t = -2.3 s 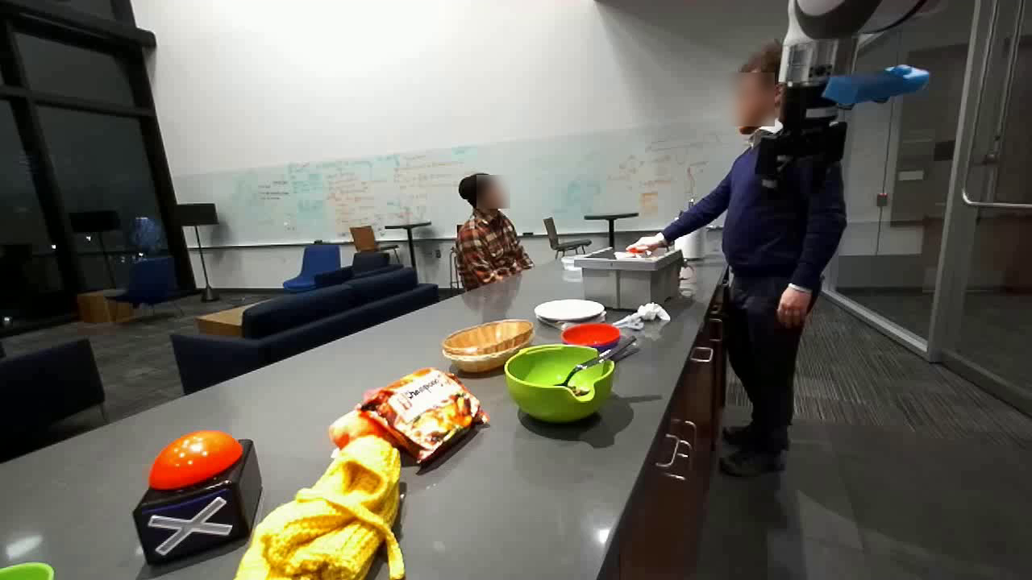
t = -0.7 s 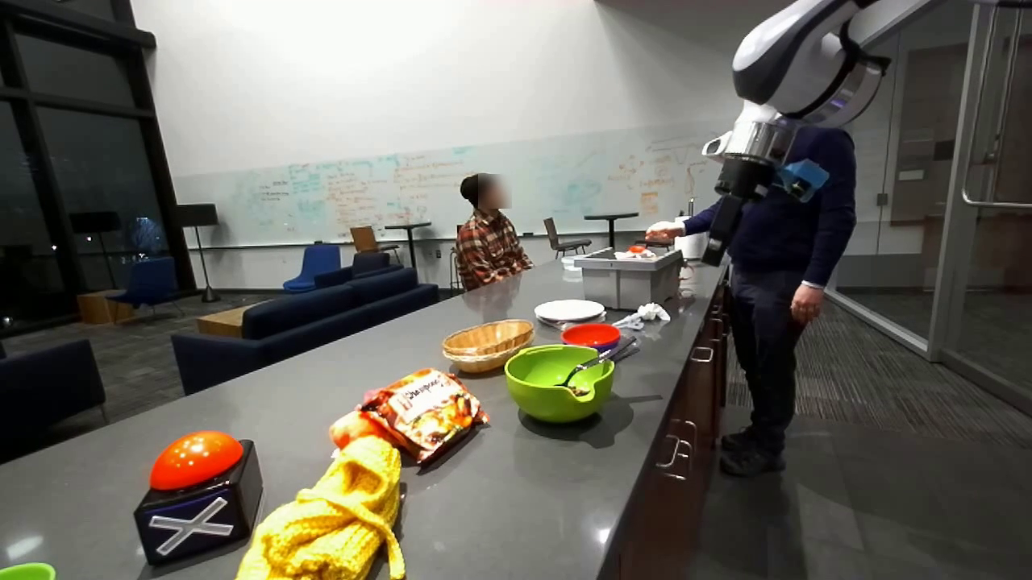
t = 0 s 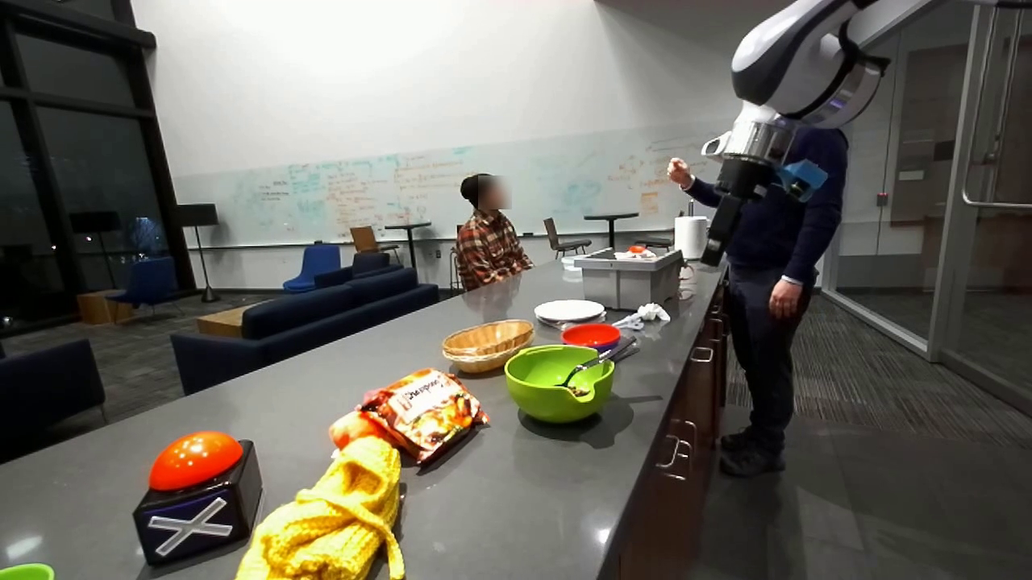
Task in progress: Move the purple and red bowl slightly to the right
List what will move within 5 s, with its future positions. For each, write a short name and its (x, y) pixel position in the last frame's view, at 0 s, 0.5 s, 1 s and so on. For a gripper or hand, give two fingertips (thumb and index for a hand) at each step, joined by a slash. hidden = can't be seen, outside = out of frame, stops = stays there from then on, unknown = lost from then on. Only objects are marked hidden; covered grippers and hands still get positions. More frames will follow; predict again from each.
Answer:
robot gripper: (706, 264)/(716, 266) (675, 264)/(690, 267) (653, 268)/(672, 272) (636, 275)/(657, 278) (618, 281)/(642, 284) (615, 288)/(639, 291) (613, 295)/(638, 297) (612, 306)/(635, 308) (607, 312)/(631, 313) (605, 313)/(629, 314) (603, 319)/(629, 321)
hand on the left: (676, 161)/(671, 161) outside outside outside outside outside outside outside outside (716, 106)/(719, 98) outside

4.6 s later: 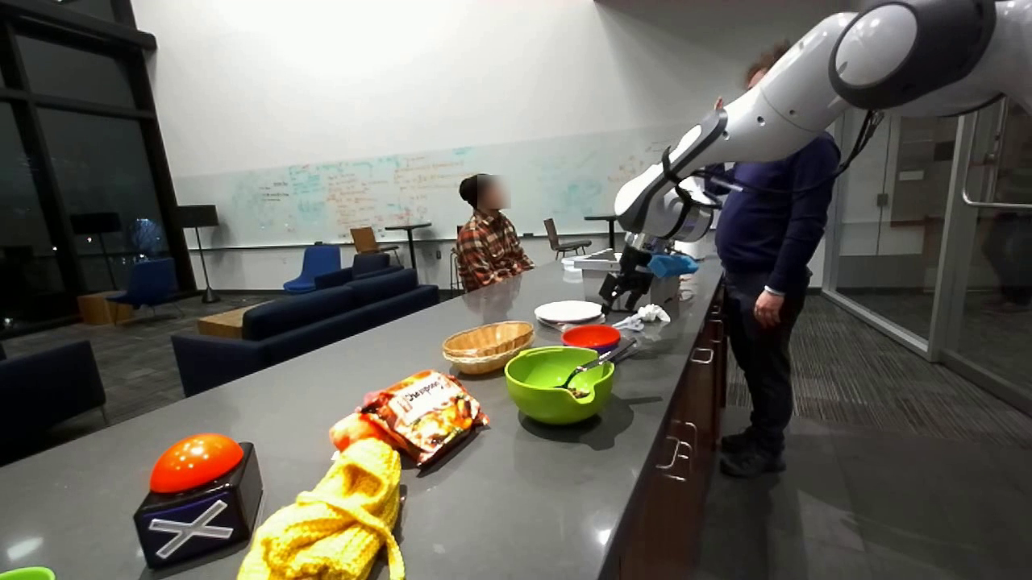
purple and red bowl: (590, 342) (590, 342) (590, 342) (590, 342) (591, 342) (593, 342) (595, 341) (597, 338) (601, 333) (614, 322) (626, 319)
robot gripper: (605, 313)/(629, 314) (603, 321)/(629, 323) (601, 330)/(627, 330) (601, 335)/(626, 335) (602, 340)/(625, 340) (607, 339)/(621, 339) (611, 338)/(618, 338) (613, 333)/(620, 333) (618, 326)/(623, 326) (631, 316)/(637, 316) (642, 314)/(649, 314)
hand on the left: (716, 106)/(719, 98) outside (706, 198)/(700, 197) (717, 203)/(711, 203) (726, 208)/(721, 209) (731, 208)/(726, 209) (736, 208)/(729, 210) (738, 209)/(733, 211) (740, 208)/(735, 211) outside outside
hand on the right: (755, 314)/(761, 325) (754, 312)/(759, 323) (747, 300)/(748, 313) (735, 253)/(734, 263) (727, 213)/(724, 221) (741, 216)/(735, 225) (752, 217)/(744, 226) (747, 210)/(739, 218) (742, 205)/(735, 213) stops

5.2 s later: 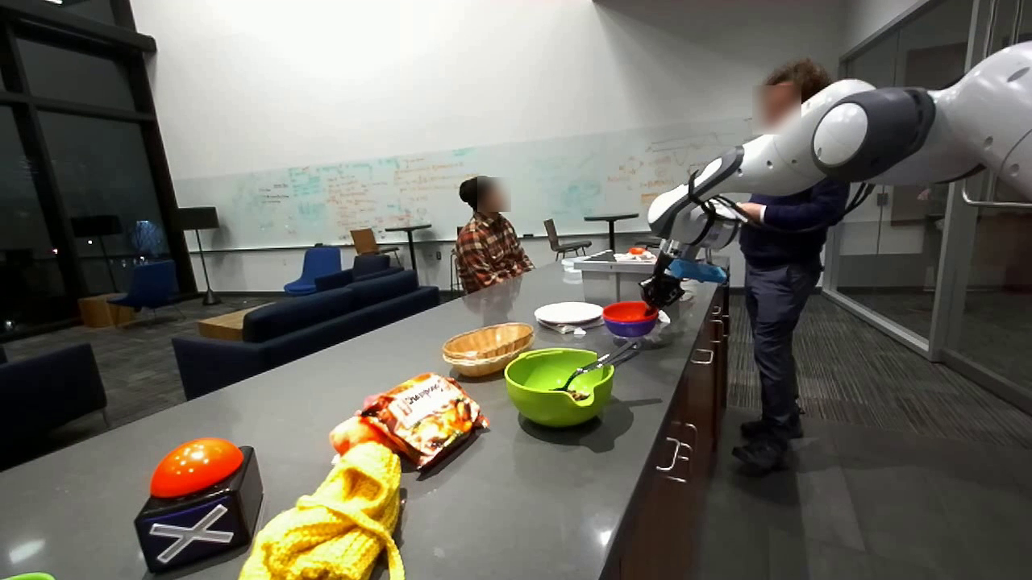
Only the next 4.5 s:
purple and red bowl: (630, 319) (638, 319) (645, 322) (653, 325) stops
robot gripper: (647, 314)/(653, 314) (655, 314)/(662, 314) (663, 316)/(669, 318) (671, 320)/(677, 320) (674, 322)/(681, 323) (668, 323)/(688, 326) (656, 314)/(684, 319) (649, 297)/(677, 301) (644, 279)/(670, 281) (639, 261)/(663, 261)

